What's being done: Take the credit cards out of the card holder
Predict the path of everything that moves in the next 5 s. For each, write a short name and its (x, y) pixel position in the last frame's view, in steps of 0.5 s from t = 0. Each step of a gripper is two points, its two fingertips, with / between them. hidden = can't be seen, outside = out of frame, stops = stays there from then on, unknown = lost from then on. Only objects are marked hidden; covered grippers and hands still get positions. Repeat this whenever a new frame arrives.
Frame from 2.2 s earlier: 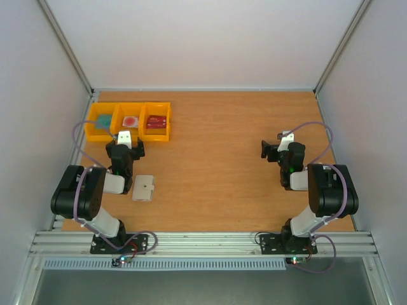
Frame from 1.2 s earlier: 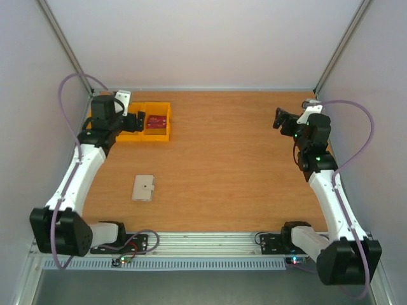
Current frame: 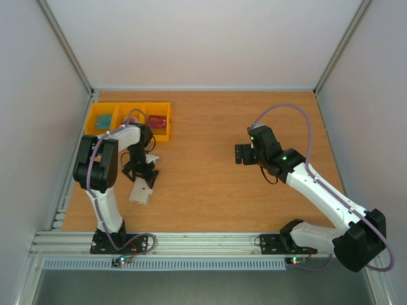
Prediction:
beige card holder: (142, 191) (137, 192) (142, 195) (165, 172) (175, 154) (179, 145) (190, 137) (205, 135) (204, 140) (196, 135) (187, 119)
robot's left gripper: (135, 181)/(152, 188) (133, 184)/(148, 193) (139, 187)/(150, 192) (161, 165)/(171, 168) (171, 149)/(181, 149) (171, 144)/(182, 145) (170, 116)/(184, 120) (175, 138)/(179, 156) (193, 143)/(190, 159) (195, 152)/(195, 153) (184, 134)/(185, 135)
robot's right gripper: (238, 154)/(261, 143) (237, 153)/(259, 141) (238, 150)/(261, 138) (211, 152)/(228, 143) (176, 168)/(193, 158) (174, 158)/(176, 156) (191, 145)/(192, 142) (208, 152)/(208, 147) (205, 152)/(204, 148) (202, 151)/(202, 146) (208, 130)/(219, 115)

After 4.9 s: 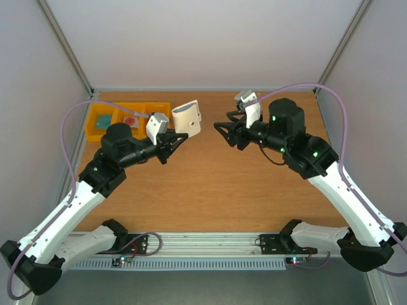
beige card holder: (187, 119) (186, 120) (185, 121) (185, 121) (185, 122) (185, 122) (188, 126) (196, 137) (202, 147) (203, 148) (202, 152)
robot's left gripper: (185, 133)/(187, 135) (183, 134)/(185, 136) (184, 135)/(185, 136) (183, 136)/(185, 137) (182, 136)/(184, 137) (182, 136)/(183, 137) (186, 139)/(188, 141) (199, 154)/(199, 156) (200, 160)/(200, 162) (200, 160)/(200, 163) (200, 164)/(200, 166)
robot's right gripper: (216, 127)/(226, 112) (188, 127)/(196, 115) (190, 123)/(196, 116) (190, 124)/(197, 117) (187, 128)/(195, 118) (200, 124)/(200, 124) (220, 133)/(231, 120) (211, 164)/(215, 136) (219, 157)/(219, 141) (215, 156)/(214, 138) (214, 163)/(212, 142)

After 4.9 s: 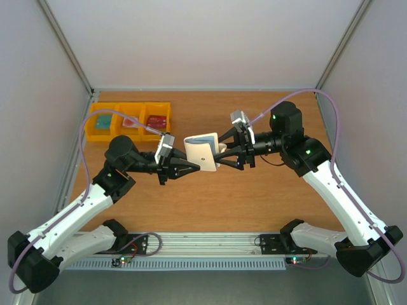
beige card holder: (202, 152) (204, 157) (205, 157) (205, 157) (205, 156) (206, 156) (206, 154) (202, 151) (201, 148) (213, 142) (225, 133)
white card with red circles: hidden hidden hidden hidden hidden hidden (207, 153) (207, 151) (208, 149) (219, 144) (232, 135)
robot's left gripper: (200, 163)/(200, 165) (201, 167)/(200, 169) (202, 163)/(202, 165) (202, 166)/(202, 168) (202, 166)/(201, 168) (202, 166)/(201, 169) (197, 152)/(201, 169) (184, 138)/(199, 156) (182, 143)/(191, 150) (187, 151)/(194, 164) (185, 159)/(189, 175)
robot's right gripper: (214, 162)/(212, 142) (215, 169)/(212, 145) (210, 172)/(208, 156) (221, 164)/(219, 149) (216, 152)/(215, 142) (209, 163)/(207, 152) (210, 148)/(211, 145) (218, 139)/(221, 137) (212, 148)/(213, 145) (213, 155)/(213, 152) (231, 131)/(233, 130)

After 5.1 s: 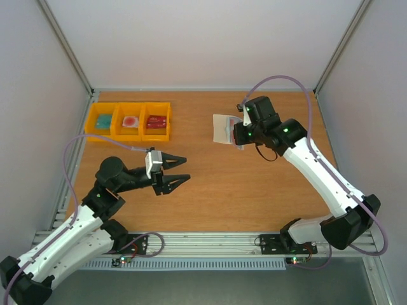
beige card holder: (229, 131) (210, 142) (191, 153) (189, 154) (188, 154) (189, 150) (187, 140) (188, 137) (190, 141) stops
white card with red circles: (236, 133) (219, 143) (201, 154) (200, 156) (200, 156) (201, 152) (202, 144) (202, 141) (203, 145) stops
robot's left gripper: (186, 159)/(190, 175) (196, 162)/(199, 172) (192, 163)/(194, 169) (191, 162)/(192, 167) (190, 155)/(191, 160) (193, 154)/(194, 159) (191, 144)/(192, 151) stops
robot's right gripper: (235, 132)/(238, 130) (206, 143)/(208, 141) (201, 155)/(202, 151) (201, 156)/(201, 153) (201, 156)/(201, 152) (204, 155)/(204, 151) (202, 140)/(202, 136) (204, 143)/(203, 139) (205, 144)/(204, 140) (204, 144)/(204, 140) (202, 147)/(202, 143)

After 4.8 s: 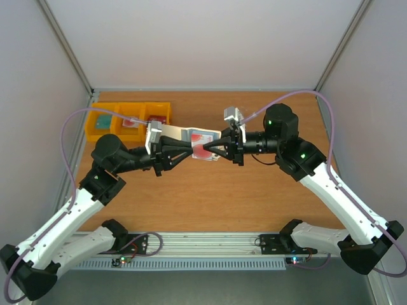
beige card holder: (189, 142) (189, 144) (192, 170) (190, 168) (188, 165) (186, 162) (186, 160) (191, 166) (195, 170) (197, 171) (199, 172)
white card with red circles: (202, 146) (201, 147) (200, 172) (199, 169) (197, 166) (194, 162) (194, 162) (196, 169) (198, 172) (201, 173) (203, 174)
robot's left gripper: (193, 146)/(194, 150) (193, 147)/(193, 147) (191, 171)/(193, 172) (188, 165)/(191, 167) (189, 161)/(192, 163) (187, 158)/(189, 161) (189, 159)/(189, 159) (191, 165)/(191, 165) (192, 168)/(192, 168) (191, 166)/(192, 169) (196, 170)/(196, 170)
robot's right gripper: (203, 147)/(203, 143) (201, 148)/(201, 145) (202, 170)/(203, 168) (203, 164)/(204, 163) (198, 165)/(198, 164) (194, 162)/(195, 160) (190, 162)/(191, 158) (198, 172)/(198, 164) (203, 172)/(203, 170) (207, 173)/(207, 170) (208, 173)/(208, 170)

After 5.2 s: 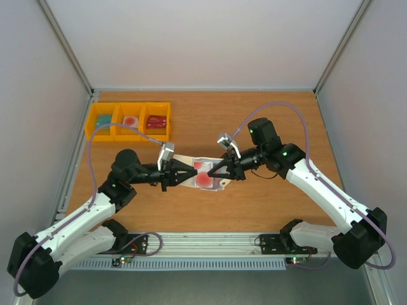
beige card holder: (200, 173) (201, 172) (202, 172) (203, 171) (205, 170) (211, 163) (217, 155) (218, 148) (221, 139) (221, 136) (218, 137)
white card with red circles: (203, 175) (203, 174) (203, 174) (201, 173) (199, 172) (187, 160) (176, 148) (140, 124) (121, 107) (125, 111) (130, 119)
robot's left gripper: (196, 170)/(196, 171) (195, 171)/(195, 171) (194, 169)/(194, 169) (190, 168)/(190, 168) (191, 168)/(191, 169) (195, 170)/(195, 170) (179, 155)/(179, 155) (129, 124)/(129, 124) (108, 90)/(108, 90) (122, 111)/(122, 111) (127, 114)/(127, 114)
robot's right gripper: (209, 174)/(208, 171) (210, 176)/(209, 172) (211, 177)/(209, 171) (212, 173)/(212, 170) (213, 173)/(213, 171) (213, 173)/(213, 171) (227, 160)/(227, 157) (227, 152)/(228, 150) (227, 142)/(228, 140) (230, 142)/(231, 140) (224, 142)/(225, 140)

